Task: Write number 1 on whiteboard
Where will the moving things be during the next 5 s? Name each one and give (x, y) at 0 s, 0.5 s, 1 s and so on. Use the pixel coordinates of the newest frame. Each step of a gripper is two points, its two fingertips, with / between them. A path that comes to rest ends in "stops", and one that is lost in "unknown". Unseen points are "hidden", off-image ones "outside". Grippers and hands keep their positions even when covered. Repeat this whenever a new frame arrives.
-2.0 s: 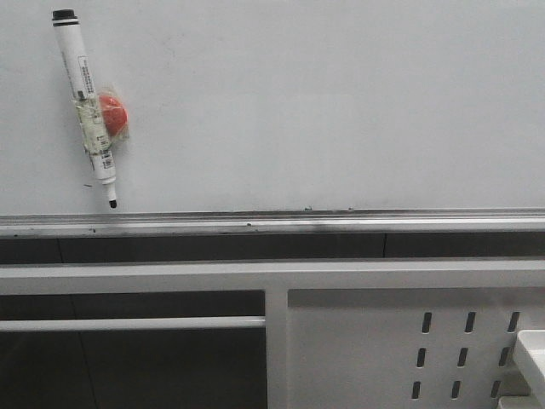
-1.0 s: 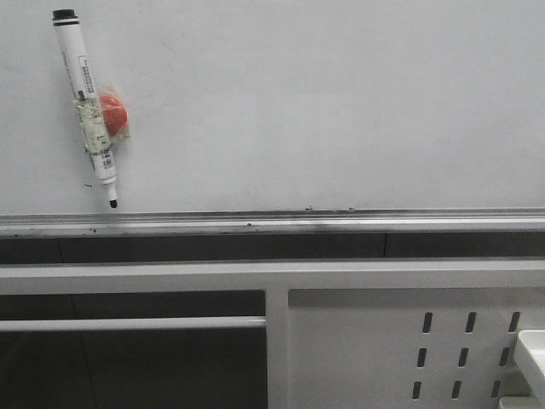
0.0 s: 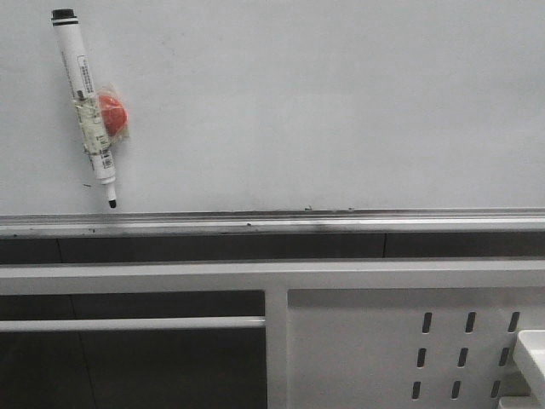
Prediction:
white marker with taped red magnet: (90, 108) (90, 108) (90, 108) (90, 108) (90, 108) (90, 108) (92, 107) (126, 112) (206, 128) (286, 143) (304, 147)
left gripper: outside outside outside (26, 103)/(13, 97) (90, 151)/(53, 142) (129, 210)/(84, 198) (137, 181)/(115, 163) (162, 174)/(148, 151) (214, 188)/(198, 156) (266, 203)/(247, 161) (287, 199)/(268, 141)
right gripper: outside outside outside outside outside outside outside outside outside (473, 102)/(468, 38) (437, 109)/(433, 52)

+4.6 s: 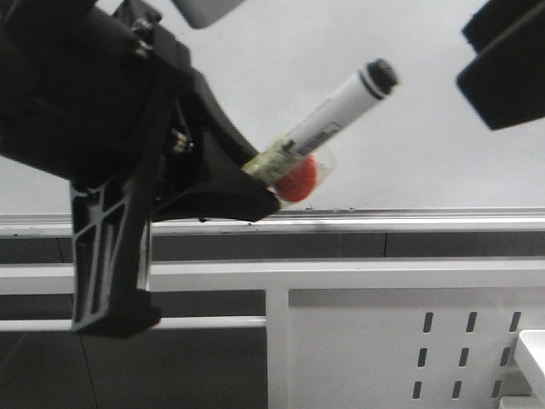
white marker with taped red magnet: (301, 147) (305, 147) (308, 147) (312, 147) (320, 49) hidden hidden (382, 1) (364, 42) (340, 151) (317, 268)
left gripper: (276, 205)/(257, 162) (290, 198)/(271, 136) (305, 191)/(284, 110) (319, 183)/(298, 84) (253, 47)/(217, 9) outside outside outside outside outside (49, 36)/(30, 4)
right gripper: (473, 102)/(468, 38) (428, 111)/(424, 55) (384, 119)/(380, 72) (339, 128)/(336, 89) (370, 21)/(358, 0) outside outside outside outside (363, 142)/(363, 118) (346, 256)/(349, 211)

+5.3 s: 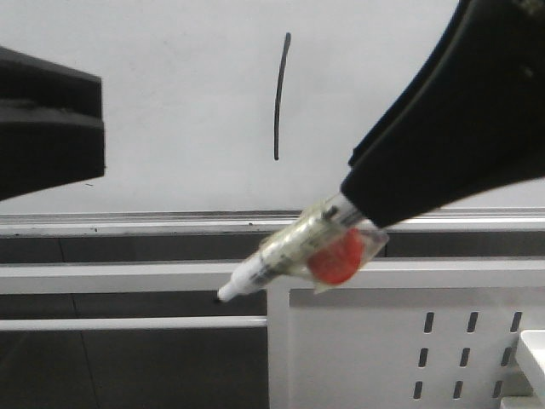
white marker with taped red magnet: (322, 228) (314, 145) (309, 122) (306, 122) (309, 118) (289, 101) (176, 85) (62, 69) (106, 86) (137, 85) (135, 86)
left gripper: (103, 149)/(100, 95) (231, 220)/(214, 118) (267, 209)/(241, 132) (279, 180)/(259, 131) (278, 172)/(264, 137) (261, 158)/(246, 127) (168, 138)/(155, 116) (75, 118)/(63, 104) (117, 133)/(105, 121) (158, 153)/(154, 128) (163, 153)/(150, 130)
right gripper: (359, 207)/(356, 165) (348, 111)/(347, 75) (345, 83)/(338, 55) (337, 85)/(330, 60) (349, 70)/(319, 55) (400, 0)/(266, 36) outside outside outside outside outside

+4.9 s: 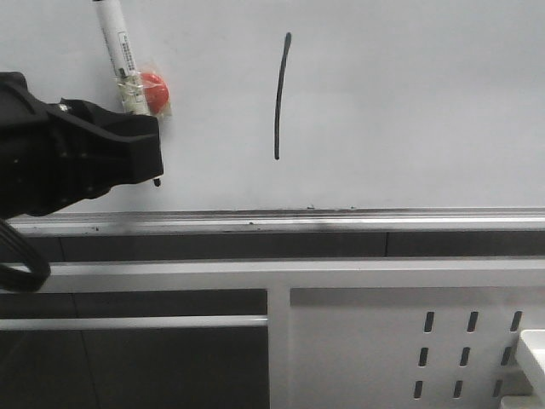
left gripper: (162, 157)/(156, 130) (169, 136)/(123, 126) (8, 115)/(0, 101) outside (91, 113)/(56, 98) outside outside outside outside outside outside

